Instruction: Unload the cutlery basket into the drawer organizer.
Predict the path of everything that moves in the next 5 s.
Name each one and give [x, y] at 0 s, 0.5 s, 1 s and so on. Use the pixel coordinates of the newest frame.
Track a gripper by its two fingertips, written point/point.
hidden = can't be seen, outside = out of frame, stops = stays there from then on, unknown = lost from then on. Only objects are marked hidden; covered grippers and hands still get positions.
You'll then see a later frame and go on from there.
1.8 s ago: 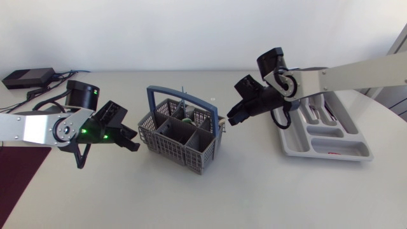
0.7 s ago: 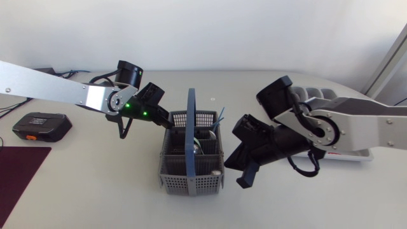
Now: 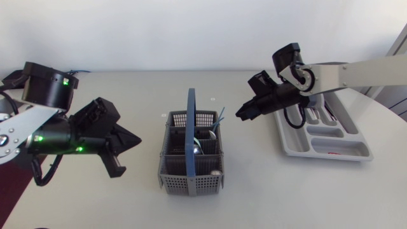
gray cutlery basket with blue handle: [191, 149] [190, 147] [189, 145] [195, 143] [201, 139] [203, 136] stops
small metal spoon: [214, 177] [210, 175] [206, 173] [184, 170] [172, 160] [172, 152] stops
blue straw: [211, 129] [211, 128] [211, 126] [218, 139] [224, 147] stops
blue straw: [215, 125] [215, 123] [216, 122] [222, 135] [226, 143] stops
robot's left gripper: [140, 140]/[142, 142] [161, 183]/[161, 185] [168, 178]/[169, 180] [155, 158]/[156, 159] [164, 139]/[165, 141] [166, 128]/[167, 129] [147, 115]/[149, 117] [156, 126]/[159, 131] [163, 136]/[162, 143] [164, 142]/[161, 151] [166, 139]/[162, 148]
robot's right gripper: [236, 116]/[237, 116] [222, 106]/[223, 106] [211, 111]/[212, 111] [224, 125]/[225, 125] [240, 144]/[241, 143] [241, 141]/[242, 140] [251, 133]/[260, 129] [252, 142]/[261, 136] [251, 151]/[260, 144] [252, 154]/[261, 147] [252, 158]/[261, 151]

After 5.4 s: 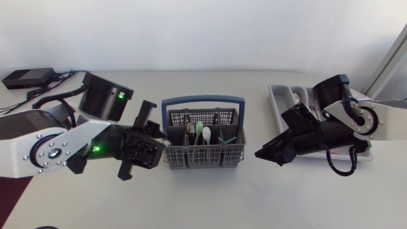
small metal spoon: [172, 151] [172, 151] hidden hidden hidden hidden hidden [251, 109] [264, 123] [265, 125] [267, 126]
robot's left gripper: [166, 136]/[163, 145] [168, 135]/[164, 143] [171, 134]/[167, 142] [177, 133]/[172, 141] [177, 127]/[173, 134] [176, 102]/[171, 112] [196, 64]/[196, 65] [240, 102]/[240, 103] [253, 109]/[254, 109] [254, 114]/[254, 114] [253, 111]/[257, 115]
robot's right gripper: [254, 157]/[263, 149] [255, 158]/[263, 150] [256, 159]/[264, 151] [257, 159]/[265, 152] [257, 159]/[265, 153] [259, 158]/[267, 151] [272, 144]/[283, 133] [271, 136]/[285, 118] [264, 131]/[276, 117] [261, 128]/[264, 125] [263, 129]/[263, 129]

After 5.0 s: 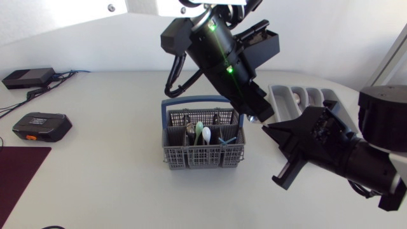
small metal spoon: [267, 126] [286, 126] [307, 125] [326, 132] [333, 143] [330, 149] stops
robot's left gripper: [253, 111]/[257, 115] [246, 66]/[269, 84] [218, 66]/[238, 90] [213, 90]/[227, 119] [223, 117]/[227, 150] [227, 121]/[229, 155] [231, 134]/[231, 160] [233, 140]/[233, 148] [232, 126]/[233, 127] [232, 106]/[232, 107] [237, 108]/[237, 109]
robot's right gripper: [263, 129]/[263, 129] [271, 138]/[271, 137] [300, 133]/[300, 133] [324, 137]/[324, 137] [328, 149]/[328, 148] [328, 151]/[329, 146] [330, 152]/[334, 137] [321, 163]/[327, 146] [314, 162]/[321, 144] [298, 160]/[307, 138] [283, 159]/[293, 137]

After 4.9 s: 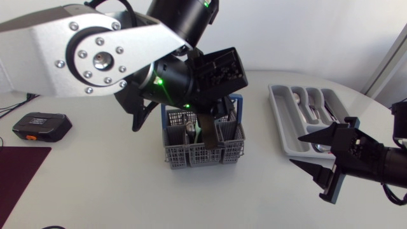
blue straw: hidden [245, 109] [245, 111] [245, 113] [264, 115] [292, 112] [300, 116] [294, 125] [285, 129] stops
robot's left gripper: [234, 107]/[234, 108] [254, 94]/[254, 95] [253, 92]/[254, 93] [250, 92]/[253, 95] [225, 27]/[252, 41] [207, 77]/[223, 108] [209, 90]/[219, 122] [211, 93]/[220, 122] [214, 94]/[221, 117] [214, 108]/[219, 128] [216, 110]/[220, 127]
robot's right gripper: [288, 162]/[297, 140] [250, 135]/[261, 114] [235, 131]/[240, 122] [234, 128]/[235, 127] [248, 134]/[248, 134] [290, 125]/[291, 125] [294, 122]/[295, 122] [292, 127]/[293, 127] [286, 127]/[297, 127] [287, 124]/[303, 123] [287, 121]/[304, 119]

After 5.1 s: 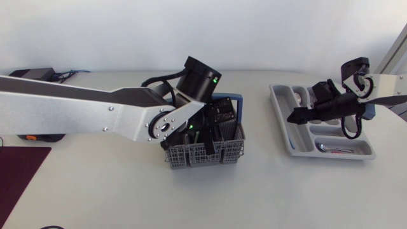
blue straw: hidden hidden hidden [217, 94] [229, 112] [244, 135] [253, 143] [265, 144] [277, 145] [302, 121] [299, 120]
robot's left gripper: [217, 109]/[221, 124] [216, 112]/[218, 118] [217, 117]/[217, 117] [216, 86]/[216, 87] [221, 96]/[221, 96] [235, 122]/[236, 123] [240, 127]/[240, 128] [237, 113]/[243, 124] [210, 59]/[227, 71] [186, 87]/[200, 107] [180, 96]/[192, 119]
robot's right gripper: [286, 122]/[304, 120] [286, 124]/[303, 122] [285, 126]/[303, 124] [282, 129]/[300, 125] [273, 134]/[290, 115] [253, 162]/[263, 138] [251, 154]/[253, 148] [251, 158]/[251, 157] [275, 154]/[275, 154] [298, 128]/[299, 128] [296, 127]/[296, 127]

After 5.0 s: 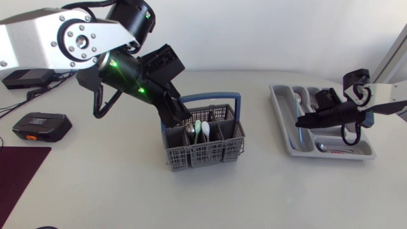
gray cutlery basket with blue handle: [202, 134] [202, 134] [202, 134] [202, 134] [202, 134] [198, 134] [196, 134] [195, 134] [195, 133] stops
blue straw: [299, 120] [292, 129] stops
robot's left gripper: [180, 96]/[192, 119] [189, 99]/[201, 125] [187, 112]/[200, 136] [189, 119]/[203, 144] [173, 119]/[188, 143] [178, 113]/[195, 136] [186, 114]/[205, 134] [190, 119]/[211, 135] [189, 117]/[210, 130] [191, 123]/[208, 133] [194, 125]/[208, 133]
robot's right gripper: [296, 127]/[296, 127] [293, 128]/[299, 128] [295, 126]/[307, 125] [284, 124]/[297, 121] [257, 135]/[269, 129] [239, 143]/[251, 136] [244, 142]/[257, 135] [249, 142]/[262, 136] [254, 142]/[268, 136] [257, 139]/[270, 134] [257, 139]/[270, 134]

